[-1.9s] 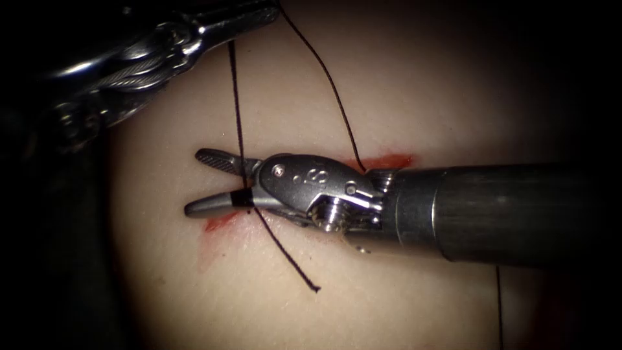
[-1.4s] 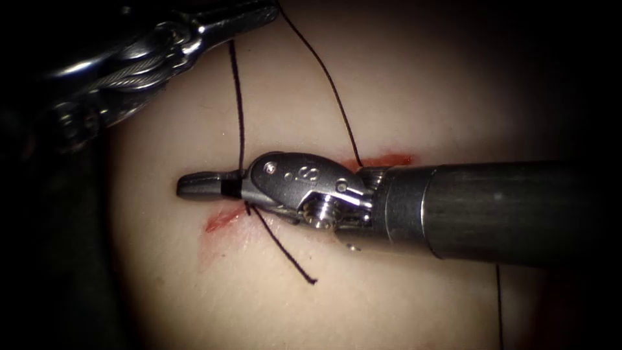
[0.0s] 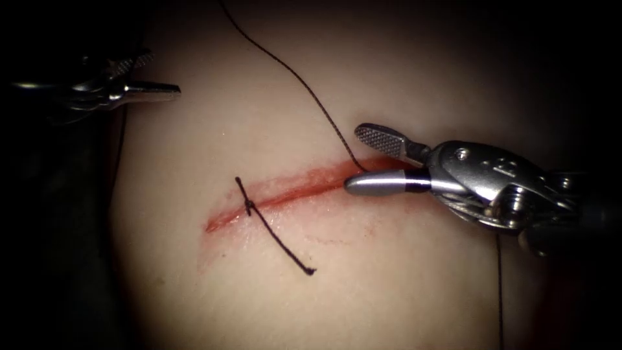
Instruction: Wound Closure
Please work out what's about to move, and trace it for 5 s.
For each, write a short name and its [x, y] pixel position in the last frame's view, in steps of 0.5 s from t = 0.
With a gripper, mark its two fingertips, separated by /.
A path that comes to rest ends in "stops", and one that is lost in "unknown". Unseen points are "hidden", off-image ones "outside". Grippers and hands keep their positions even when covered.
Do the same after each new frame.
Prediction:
long black suture thread: [321, 109] [319, 109] [299, 129] [294, 121] [294, 106] [303, 138] [319, 203] [327, 224] [328, 222] [319, 204] [302, 174]
short black suture tail: [279, 242] [279, 242] [279, 242] [279, 242] [279, 242] [279, 242] [279, 242] [279, 242] [279, 242] [261, 225] [232, 195]
left gripper: [152, 55]/[181, 91] [135, 88]/[149, 194] outside outside [272, 158]/[267, 282] [263, 153]/[252, 281] [247, 144]/[227, 279] [284, 177]/[258, 275] [316, 216]/[293, 282] [295, 208]/[280, 259] [255, 180]/[249, 210]
right gripper: [356, 129]/[345, 183] [363, 145]/[352, 201] [357, 156]/[343, 215] [352, 163]/[338, 221] [349, 168]/[335, 225] [343, 167]/[332, 230] [334, 161]/[330, 235] [355, 147]/[356, 222] [382, 134]/[384, 206] [377, 130]/[378, 198] [359, 129]/[357, 191]

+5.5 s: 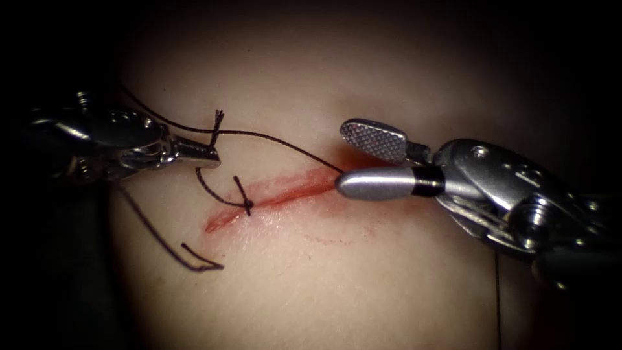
long black suture thread: [286, 144] [286, 139] [292, 138] [292, 137] [293, 137] [294, 137] [294, 137] [263, 97] [284, 152] [303, 181] [308, 178]
short black suture tail: [203, 166] [232, 151] [253, 151] [253, 151] [254, 151] [254, 151] [256, 147] [205, 109] [190, 196] [167, 223] [115, 143]
left gripper: [216, 152]/[219, 161] [246, 140]/[249, 150] [266, 145]/[269, 154] [267, 145]/[270, 154] [268, 145]/[270, 154] [268, 146]/[270, 155] [269, 146]/[271, 156] [217, 112]/[220, 123] [197, 204]/[194, 215] [168, 227]/[163, 236] [114, 140]/[109, 147]
right gripper: [341, 128]/[336, 184] [295, 164]/[279, 202] [269, 164]/[245, 217] [251, 161]/[224, 208] [235, 161]/[204, 203] [219, 160]/[183, 198] [192, 170]/[184, 182] [238, 112]/[215, 155] [314, 60]/[289, 111] [331, 51]/[305, 104] [330, 55]/[304, 107]

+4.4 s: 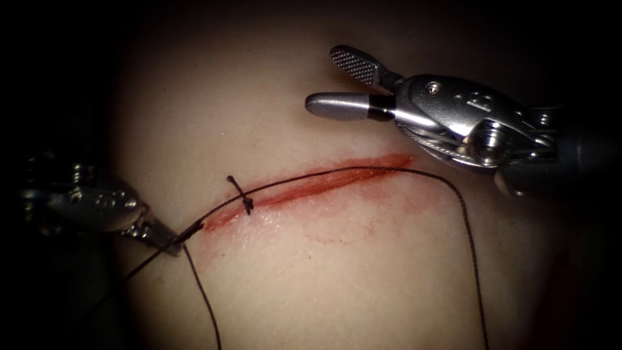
long black suture thread: [301, 177] [311, 197] [294, 103] [293, 112] [295, 119] [310, 121] [316, 122] [316, 128] [316, 133] stops
short black suture tail: [180, 239] [114, 160] [121, 76] [138, 102] [153, 124] stops
left gripper: [182, 244]/[177, 254] [115, 157]/[110, 163] [113, 75]/[108, 82] [154, 69]/[138, 129] [206, 85]/[185, 178] [301, 187]/[306, 232] [392, 243]/[410, 282] [444, 274]/[456, 304] [433, 289]/[438, 310] [426, 298]/[430, 318] [439, 312]/[442, 326]
right gripper: [331, 51]/[305, 103] [330, 53]/[304, 106] [327, 59]/[301, 113] [325, 63]/[299, 116] [345, 58]/[320, 107] [453, 17]/[435, 49] [494, 0]/[480, 30] [492, 0]/[477, 34] [491, 0]/[474, 36] stops

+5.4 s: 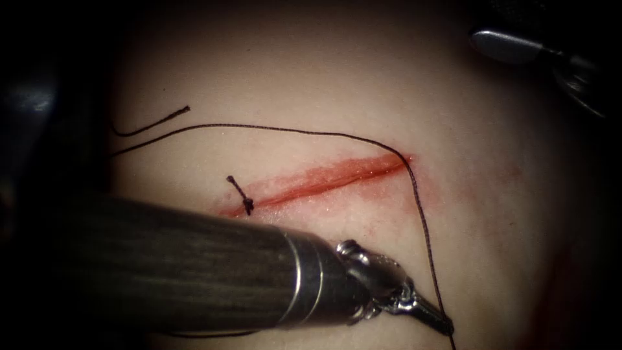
long black suture thread: [316, 133] [316, 131] [316, 131] [354, 81] [313, 117] [281, 153] [289, 151] [298, 151] [306, 151] [314, 151] [322, 153]
left gripper: [450, 324]/[451, 332] [411, 284]/[413, 329] [437, 295]/[444, 338] [430, 227]/[432, 244] outside outside outside outside outside outside outside
right gripper: [491, 0]/[470, 38] [491, 2]/[469, 39] [489, 2]/[467, 39] [485, 2]/[464, 40] [472, 36]/[456, 78] [421, 132]/[410, 178] [347, 252]/[341, 300] [325, 294]/[319, 346] [336, 284]/[330, 341] [333, 295]/[330, 341] [311, 328]/[304, 341]

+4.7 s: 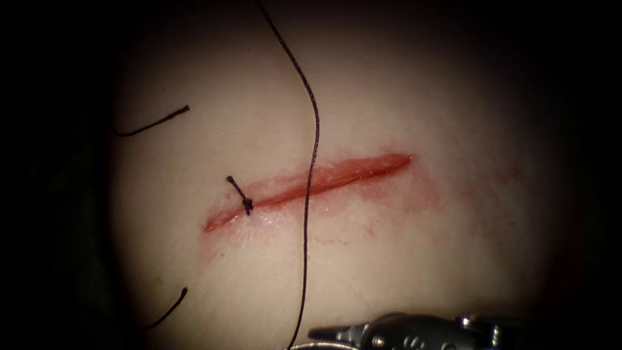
long black suture thread: [315, 151] [351, 158] [343, 106] [292, 39] [283, 81] [275, 123] [276, 128] [281, 145] [276, 145] [259, 143] [253, 145]
curved metal needle: [327, 345] [330, 322] [373, 225] [418, 119] [372, 131] [326, 143] [321, 147] [312, 178] [311, 167] [317, 119] [319, 92]
left gripper: outside outside outside [140, 65]/[136, 117] [200, 106]/[204, 149] [260, 146]/[272, 181] [224, 152]/[249, 188] [258, 114]/[264, 133] [278, 127]/[281, 158] [301, 150]/[308, 172] [290, 192]/[297, 207]
right gripper: [309, 333]/[313, 349] [325, 309]/[322, 326] [380, 216]/[375, 235] [423, 119]/[412, 134] [364, 127]/[355, 138] [306, 134]/[299, 142] [300, 137]/[294, 146] [293, 169]/[285, 179] [291, 154]/[283, 164] [297, 93]/[289, 100] [300, 59]/[291, 65]

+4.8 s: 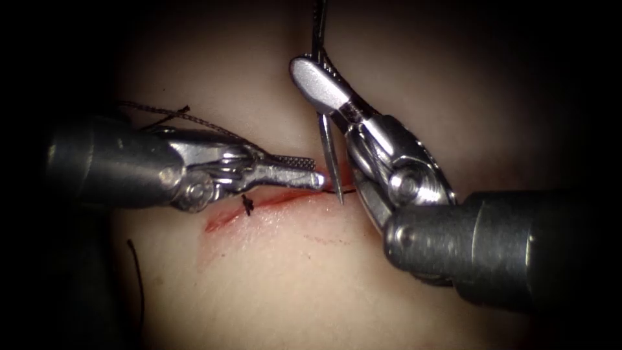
long black suture thread: [248, 142] [260, 148] [272, 155] [279, 158] [278, 158] [278, 160] [282, 162] [285, 157] [275, 172] [266, 183] [274, 175]
curved metal needle: [320, 90] [318, 95] [316, 99] [314, 103] [313, 104] [312, 105] [317, 108] [310, 109] [271, 100] [258, 140] [280, 183]
left gripper: [315, 164]/[324, 181] [254, 233]/[257, 246] [192, 302]/[191, 310] [194, 296]/[190, 301] [289, 177]/[290, 182] [343, 150]/[345, 154] [345, 154]/[346, 157] [334, 153]/[335, 157] [293, 139]/[294, 143] [274, 182]/[273, 186] [292, 229]/[290, 234]
right gripper: [301, 56]/[293, 62] [298, 63]/[290, 70] [295, 70]/[287, 78] [293, 74]/[284, 83] [291, 75]/[282, 83] [289, 76]/[280, 84] [295, 80]/[287, 88] [304, 64]/[280, 91] [320, 120]/[305, 155] [370, 252]/[369, 301] [340, 122]/[341, 189]

